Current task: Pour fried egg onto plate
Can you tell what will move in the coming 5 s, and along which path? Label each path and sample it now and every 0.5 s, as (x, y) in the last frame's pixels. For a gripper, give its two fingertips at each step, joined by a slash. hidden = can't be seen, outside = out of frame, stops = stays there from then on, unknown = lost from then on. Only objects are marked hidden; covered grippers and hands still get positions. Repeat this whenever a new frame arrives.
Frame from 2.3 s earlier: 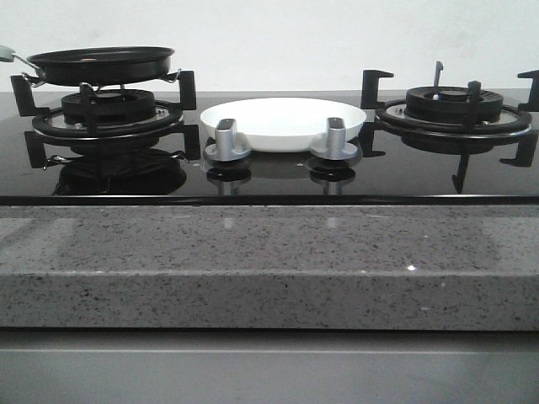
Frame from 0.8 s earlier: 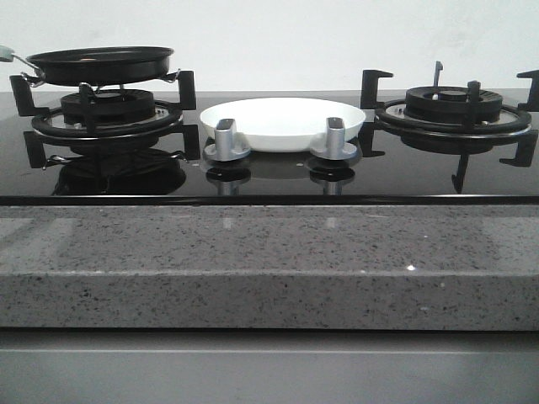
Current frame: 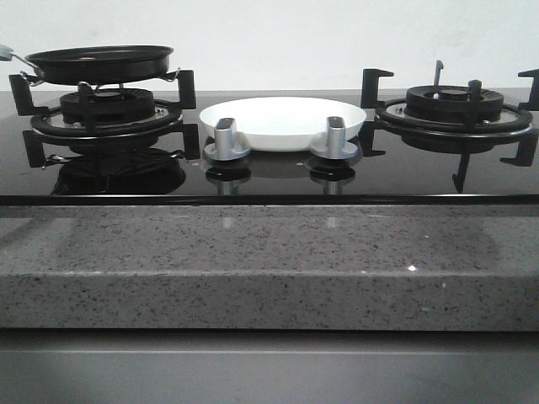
white plate: (283, 124) (283, 124) (283, 124) (283, 124) (283, 124) (283, 124) (281, 124) (280, 121) (280, 112) (280, 111) (274, 118)
robot's right gripper: outside outside outside (430, 12)/(469, 14) (356, 55)/(386, 57) (350, 95)/(372, 96) (343, 109)/(365, 110) (347, 108)/(349, 108) (361, 60)/(363, 61) (372, 31)/(374, 32) (361, 91)/(363, 92)

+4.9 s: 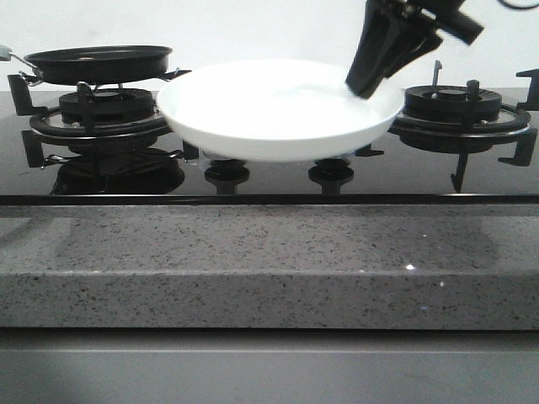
white plate: (280, 110) (269, 109) stops
black frying pan: (99, 65) (99, 65) (99, 65) (99, 65) (99, 65) (99, 65) (99, 65) (99, 59) (104, 46) (126, 7) (214, 1)
robot's left gripper: outside outside outside outside outside outside outside/(4, 19) outside outside outside outside

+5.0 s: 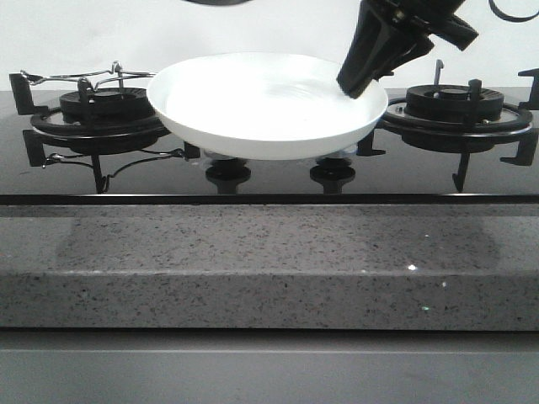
black frying pan: (215, 1) (233, 7) (246, 11) (246, 14) (239, 15) (236, 13) (197, 6) (115, 2) (98, 40) (94, 56) (94, 62)
fried egg: hidden (220, 9) (227, 11) (226, 13) (221, 14) (247, 58) (265, 123) stops

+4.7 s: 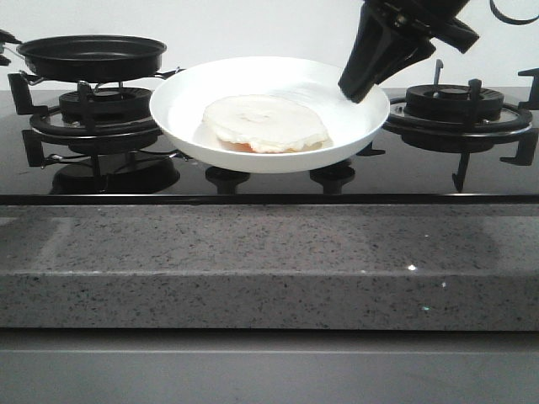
white plate: (270, 114) (270, 114) (270, 114) (270, 114) (270, 114) (270, 114) (270, 114) (270, 114) (270, 114) (258, 58) (287, 101)
fried egg: (265, 124) (265, 124) (265, 124) (265, 124) (265, 124) (265, 124) (265, 124) (265, 124) (265, 124) (248, 64) (275, 107)
robot's left gripper: outside outside outside/(0, 35) outside/(0, 55) outside outside outside outside stops
robot's right gripper: (357, 85)/(359, 86) (357, 85)/(359, 86) (357, 85)/(359, 86) (357, 85)/(359, 86) (357, 85)/(359, 86) (357, 85)/(359, 86) (357, 85)/(359, 86) (357, 85)/(359, 86) (357, 85)/(359, 86) (350, 50)/(353, 51) (362, 81)/(364, 82)

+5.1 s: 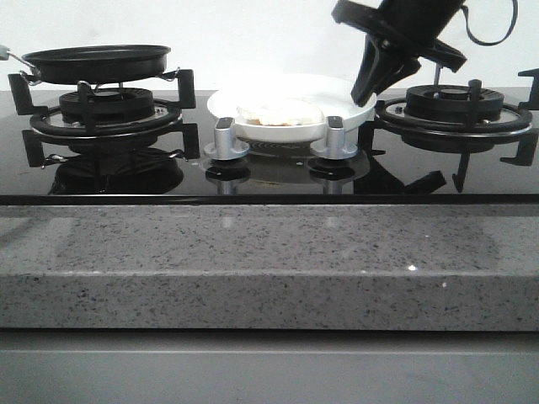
white plate: (291, 108) (291, 119) stops
robot's right gripper: (365, 92)/(367, 93) (364, 108)/(367, 109) (366, 74)/(388, 81) (408, 8)/(408, 8) outside outside outside outside stops

